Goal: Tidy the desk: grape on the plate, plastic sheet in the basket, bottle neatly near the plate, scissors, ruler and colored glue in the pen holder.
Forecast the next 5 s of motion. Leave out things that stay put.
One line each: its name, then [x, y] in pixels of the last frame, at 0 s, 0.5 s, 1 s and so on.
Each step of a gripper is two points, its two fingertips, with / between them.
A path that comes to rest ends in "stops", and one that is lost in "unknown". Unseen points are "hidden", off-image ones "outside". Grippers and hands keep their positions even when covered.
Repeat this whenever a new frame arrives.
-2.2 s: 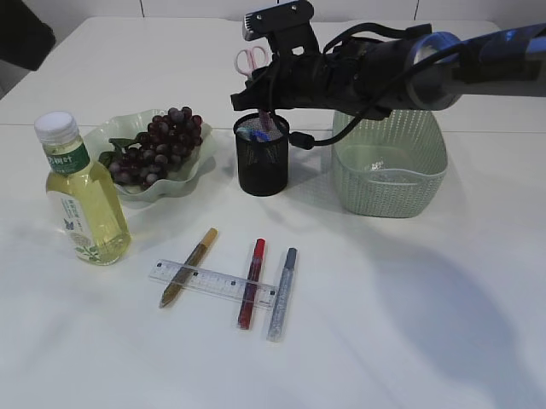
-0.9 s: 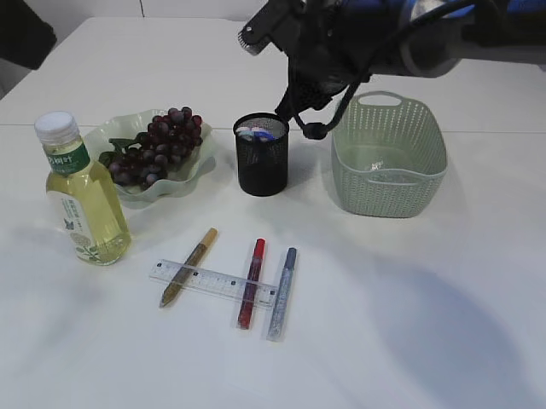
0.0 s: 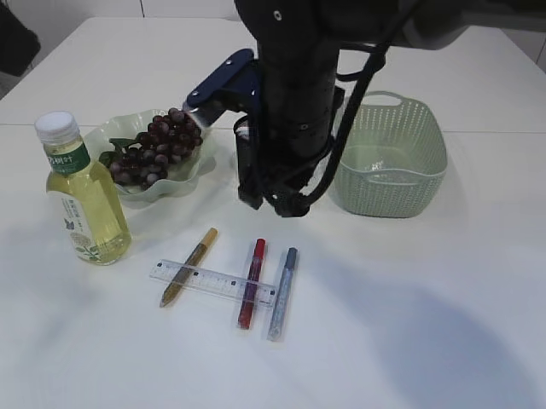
robot's left gripper: [0, 45]/[23, 56] outside outside stops
robot's right gripper: [291, 193]/[303, 177] [199, 256]/[213, 239] [180, 253]/[199, 221] [176, 264]/[192, 234] [199, 274]/[214, 244] [200, 270]/[212, 240] [213, 276]/[225, 249] [202, 281]/[216, 254] [205, 293]/[220, 263] [207, 295]/[221, 265] [207, 301]/[222, 271]

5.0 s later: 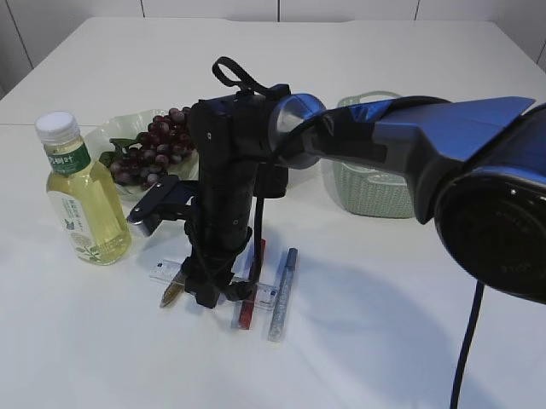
clear plastic ruler: [213, 284] [213, 284] [205, 270] [202, 248] [212, 223] [231, 214] [260, 180] [277, 75] [268, 40] [255, 43] [256, 66]
robot's right gripper: [207, 301]/[222, 271] [212, 298]/[221, 278] [201, 278]/[210, 261] [201, 265]/[212, 248] [205, 232]/[219, 217] [229, 224]/[243, 208] [241, 210]/[256, 190] [255, 70]/[276, 56] [249, 14]/[271, 3] [246, 43]/[266, 37] [246, 73]/[265, 67]

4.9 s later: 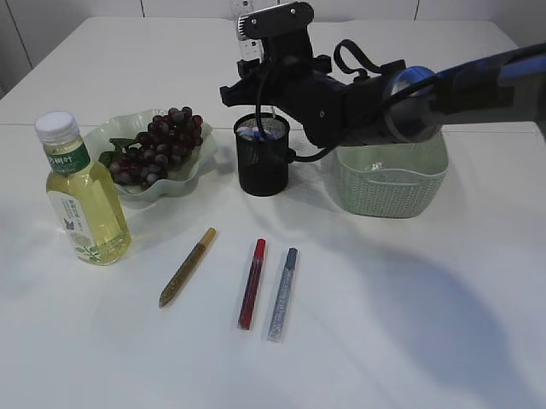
clear plastic ruler: [256, 64] [256, 73] [256, 76] [256, 90] [264, 151] stops
robot's left gripper: outside outside outside outside outside outside outside outside outside outside [86, 131]/[112, 141]
robot's right gripper: [246, 71]/[265, 64] [245, 76]/[264, 71] [246, 80]/[265, 75] [245, 87]/[264, 82] [242, 83]/[266, 77] [230, 82]/[255, 75] [225, 47]/[251, 39] [240, 65]/[267, 55] [303, 108]/[334, 99] [361, 125]/[395, 113] [474, 242]/[512, 230]

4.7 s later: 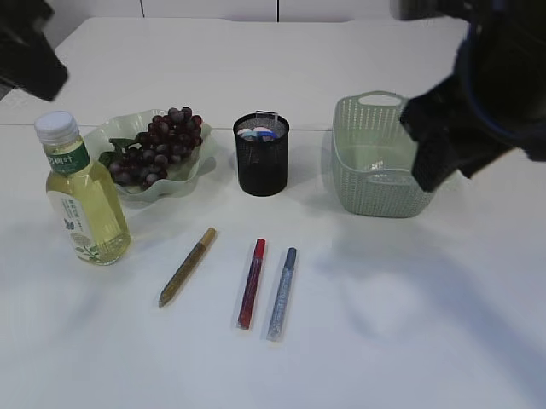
gold glitter glue pen: [189, 268] [189, 268] [189, 268] [189, 268] [189, 268] [189, 268] [189, 268] [190, 268] [191, 264] [192, 253] [208, 208]
robot's left gripper: [17, 71]/[45, 80] [131, 186]/[154, 194] [138, 237]/[158, 243] [169, 212]/[192, 218] [173, 245]/[194, 250] [173, 257]/[194, 263] [174, 268]/[195, 274] [183, 270]/[195, 273] [188, 267]/[192, 269] [189, 264]/[193, 265] [201, 210]/[206, 211]
robot's right gripper: [418, 174]/[454, 162] [476, 305]/[514, 294] [474, 315]/[512, 304] [472, 315]/[510, 304] [473, 315]/[511, 304] [480, 313]/[518, 301] [480, 312]/[517, 300] [480, 313]/[517, 300] [485, 312]/[522, 297] stops

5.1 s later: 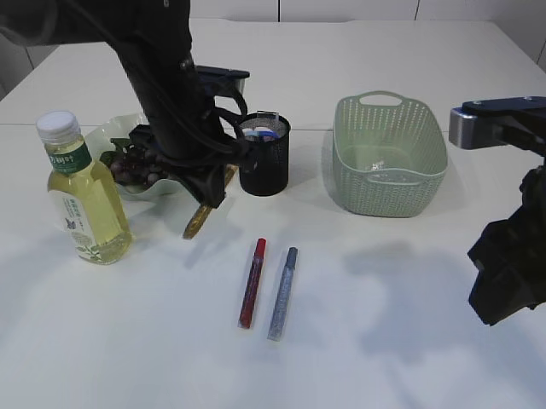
gold glitter glue pen: [212, 199] [229, 143] [246, 87] [260, 44] [261, 58] [261, 72] [261, 80] [261, 80] [261, 80] [259, 110] [255, 152]
robot's left gripper: [208, 200]/[213, 201] [213, 178]/[218, 179] [236, 113]/[240, 114] [260, 37]/[265, 37] [260, 57]/[264, 57] [264, 76]/[268, 76] [260, 85]/[264, 86] [260, 85]/[265, 86] [259, 85]/[266, 85] [257, 84]/[267, 85] [254, 74]/[266, 74]

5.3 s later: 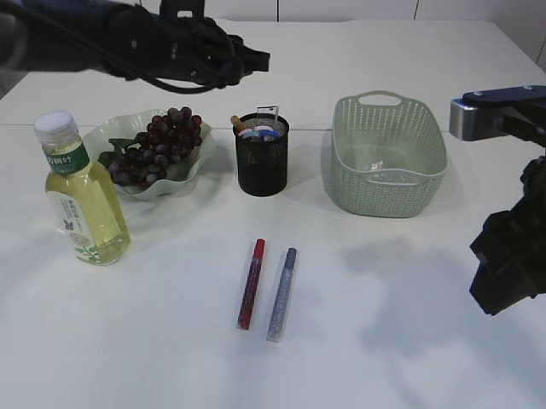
robot's left gripper: [238, 67]/[251, 67] [200, 80]/[217, 81] [232, 153]/[253, 157] [225, 205]/[245, 210] [226, 212]/[247, 217] [228, 213]/[249, 218] [234, 259]/[255, 264] [256, 247]/[276, 250] [235, 239]/[254, 241] [238, 258]/[257, 261] [243, 263]/[263, 265]
robot's right gripper: [486, 302]/[522, 287] [486, 302]/[522, 287] [483, 291]/[522, 280] outside [530, 208]/outside outside outside stops

